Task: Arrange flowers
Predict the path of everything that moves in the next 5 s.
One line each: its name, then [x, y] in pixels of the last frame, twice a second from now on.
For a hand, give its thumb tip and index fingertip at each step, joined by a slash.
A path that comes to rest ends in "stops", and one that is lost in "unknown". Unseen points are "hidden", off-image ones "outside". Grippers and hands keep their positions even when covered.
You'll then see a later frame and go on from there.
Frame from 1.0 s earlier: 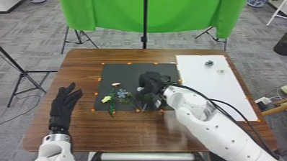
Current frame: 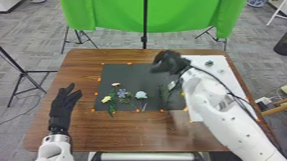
cream flower head: [221, 72] [221, 72] hidden [195, 57] [169, 71] [163, 78] [165, 82] [166, 84] stops
right robot hand: [152, 71]/[154, 63] [205, 69]/[211, 64] [218, 72]/[222, 70] [200, 62]/[201, 58] [170, 73]/[169, 68] [165, 80]/[165, 75] [167, 84]/[167, 78] [175, 81]/[176, 76] [186, 75]/[189, 69] [198, 69]/[203, 63] [206, 68]/[208, 63]

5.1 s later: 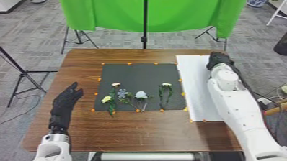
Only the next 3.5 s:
dark blue-gray flower head: hidden [206, 70] hidden hidden [172, 93] stops
left robot hand: [82, 91]/[76, 83] [83, 91]/[77, 83] [85, 90]/[80, 82] [86, 90]/[81, 81] [86, 91]/[80, 82] [86, 89]/[81, 81] [86, 87]/[81, 79] [86, 85]/[82, 77]
right robot hand: [208, 68]/[209, 63] [205, 71]/[207, 68] [173, 89]/[176, 84] [169, 91]/[172, 87] [171, 92]/[174, 87] [180, 91]/[183, 85] [192, 89]/[194, 81] [203, 87]/[206, 78]

